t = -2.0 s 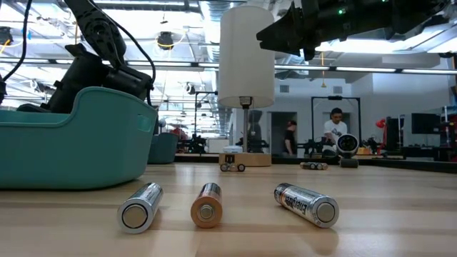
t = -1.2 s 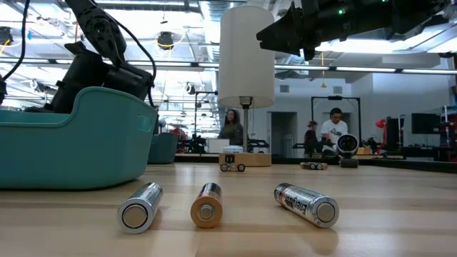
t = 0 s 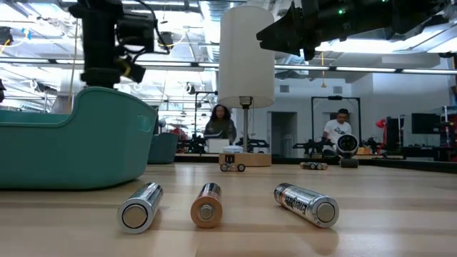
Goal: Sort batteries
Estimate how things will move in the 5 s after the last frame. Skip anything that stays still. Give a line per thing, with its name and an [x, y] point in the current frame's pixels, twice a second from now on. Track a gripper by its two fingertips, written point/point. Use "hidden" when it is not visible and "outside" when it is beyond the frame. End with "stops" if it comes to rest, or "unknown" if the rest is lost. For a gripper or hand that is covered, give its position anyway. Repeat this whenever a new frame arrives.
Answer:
robot's left gripper: [104, 120]/[105, 121] [153, 101]/[153, 101] [153, 106]/[154, 106] [149, 127]/[153, 127] [167, 106]/[173, 106] [190, 65]/[193, 61] [180, 46]/[181, 40] [177, 40]/[177, 33] stops
robot's right gripper: [256, 38]/[260, 46] [256, 38]/[260, 46] [256, 41]/[260, 48] [256, 40]/[260, 48] [267, 36]/[269, 45] [326, 51]/[318, 74] [415, 90]/[407, 111] outside outside outside outside

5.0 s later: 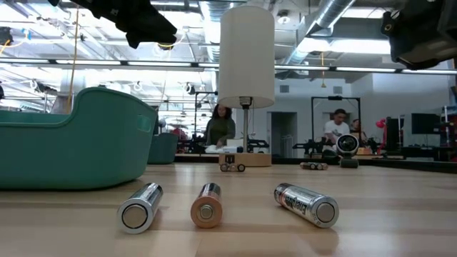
silver and black battery: hidden hidden hidden hidden hidden [272, 56] hidden [123, 36] [106, 59] hidden hidden
robot's left gripper: [175, 39]/[176, 32] [175, 39]/[176, 32] [175, 39]/[176, 32] [175, 39]/[176, 32] [175, 39]/[176, 32] [175, 38]/[176, 31] [164, 11]/[162, 2] [149, 9]/[149, 1] [153, 17]/[154, 10] [153, 23]/[154, 17] [152, 28]/[153, 22]
robot's right gripper: outside outside outside outside [314, 141]/[316, 140] outside outside [105, 17]/[112, 24] [94, 58]/[103, 66] [106, 36]/[122, 53] [214, 30]/[219, 42]

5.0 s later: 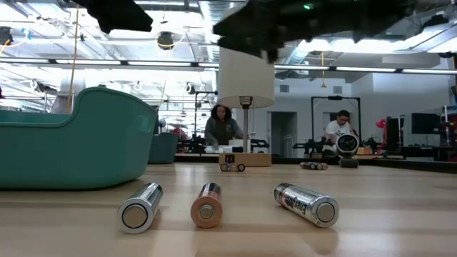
robot's left gripper: [152, 28]/[153, 22] [157, 68]/[162, 65] [164, 95]/[169, 94] [126, 119]/[133, 119] [115, 143]/[121, 146] [120, 149]/[127, 152] [116, 154]/[123, 157] [118, 160]/[125, 162] [120, 161]/[122, 162] [119, 161]/[121, 162] [115, 150]/[117, 151]
robot's right gripper: [214, 30]/[219, 42] outside/[249, 11] [248, 39]/[251, 47] [248, 39]/[251, 47] [248, 40]/[251, 47] stops

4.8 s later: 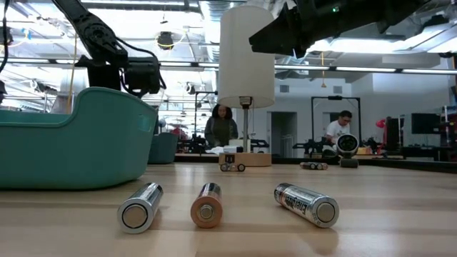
black and copper battery: hidden hidden hidden [138, 17] [163, 46] [157, 101] hidden hidden hidden hidden hidden
robot's left gripper: [116, 158]/[117, 159] [125, 129]/[126, 129] [147, 71]/[146, 69] [135, 27]/[132, 24] [160, 53]/[159, 52] [154, 100]/[156, 100] [149, 111]/[154, 110] [155, 111]/[164, 110] [177, 95]/[183, 93] [183, 86]/[187, 85] [176, 78]/[179, 75]
robot's right gripper: [248, 43]/[252, 50] [248, 43]/[252, 50] [248, 43]/[252, 50] [248, 45]/[252, 52] [248, 45]/[252, 52] [248, 41]/[251, 48] [248, 41]/[251, 48] [248, 43]/[252, 50] [265, 85]/[269, 91] [277, 93]/[279, 112] [274, 114]/[279, 140]

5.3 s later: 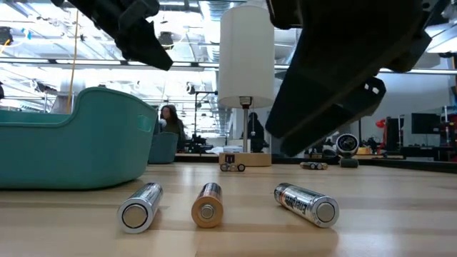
silver Energizer battery: [306, 205] [306, 205] [306, 205] [323, 200] [329, 197] [327, 196] [326, 195] [299, 114] hidden hidden hidden
robot's left gripper: [169, 67]/[172, 64] [166, 65]/[168, 61] [165, 65]/[168, 63] [165, 66]/[167, 63] [165, 66]/[167, 63] [163, 67]/[166, 65] [163, 67]/[166, 65] [163, 68]/[165, 65] [163, 68]/[166, 65] [162, 66]/[165, 63] [142, 31]/[142, 23]
robot's right gripper: [276, 135]/[290, 154] [282, 180]/[304, 182] [285, 179]/[308, 184] [281, 216]/[306, 212] [307, 218]/[316, 214] [306, 217]/[310, 215] [294, 195]/[297, 194] [270, 125]/[273, 127] outside outside outside

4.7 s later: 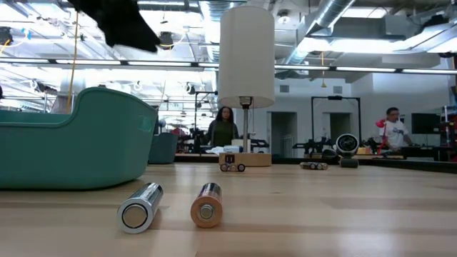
robot's left gripper: [157, 49]/[160, 43] [137, 25]/[136, 16] [133, 26]/[133, 18] [133, 27]/[133, 20] [142, 44]/[146, 39] [149, 69]/[155, 68] [155, 94]/[161, 95] [179, 99]/[183, 98] [187, 87]/[187, 83] [184, 77]/[183, 71] [179, 73]/[178, 67]
robot's right gripper: outside outside [52, 19]/[83, 41] [180, 43]/[192, 56] [259, 82]/[265, 86] [278, 103]/[281, 106] [281, 81]/[278, 90] [285, 54]/[278, 69] [291, 38]/[272, 57] [251, 75]/[225, 85] [248, 77]/[203, 86]

